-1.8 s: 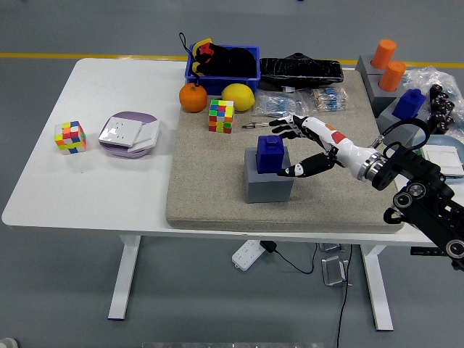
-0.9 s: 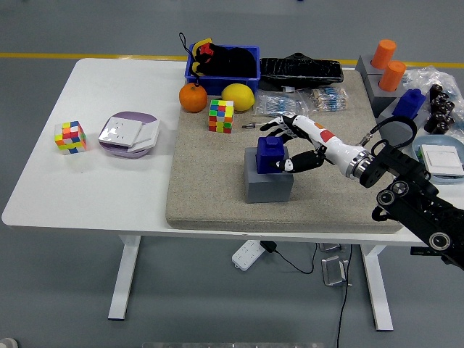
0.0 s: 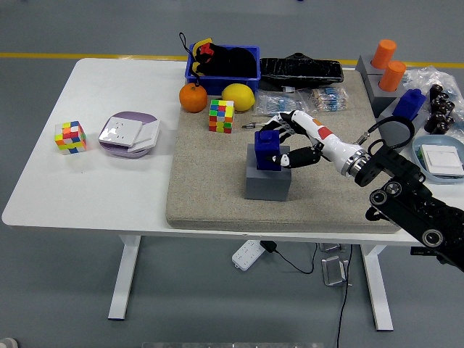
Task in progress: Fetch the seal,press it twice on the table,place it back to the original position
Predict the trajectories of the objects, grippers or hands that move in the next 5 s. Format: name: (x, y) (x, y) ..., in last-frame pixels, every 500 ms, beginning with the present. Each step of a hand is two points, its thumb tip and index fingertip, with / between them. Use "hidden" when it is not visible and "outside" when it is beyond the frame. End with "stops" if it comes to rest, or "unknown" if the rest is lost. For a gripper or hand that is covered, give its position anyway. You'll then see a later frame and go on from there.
blue square seal: (268, 151) (269, 144) (308, 125) (330, 147) (335, 167) (317, 129) (277, 139) (266, 147) (266, 149) stops
black and white robot hand: (266, 159)/(260, 132) (268, 153)/(261, 126) (307, 134)/(303, 106) (328, 154)/(327, 128) (333, 172)/(331, 149) (315, 137)/(313, 109) (276, 147)/(271, 119) (264, 154)/(259, 127) (264, 155)/(259, 129) (267, 156)/(262, 129) (269, 157)/(264, 130)

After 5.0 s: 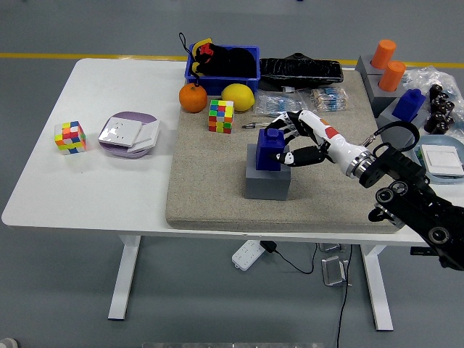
black and white robot hand: (269, 157)/(264, 130) (271, 157)/(265, 130) (271, 158)/(266, 131) (272, 160)/(266, 134) (271, 161)/(265, 135) (268, 168)/(260, 126) (262, 161)/(263, 113) (298, 133)/(306, 98) (365, 112)/(374, 90) (421, 103)/(431, 90) (418, 115)/(428, 103)

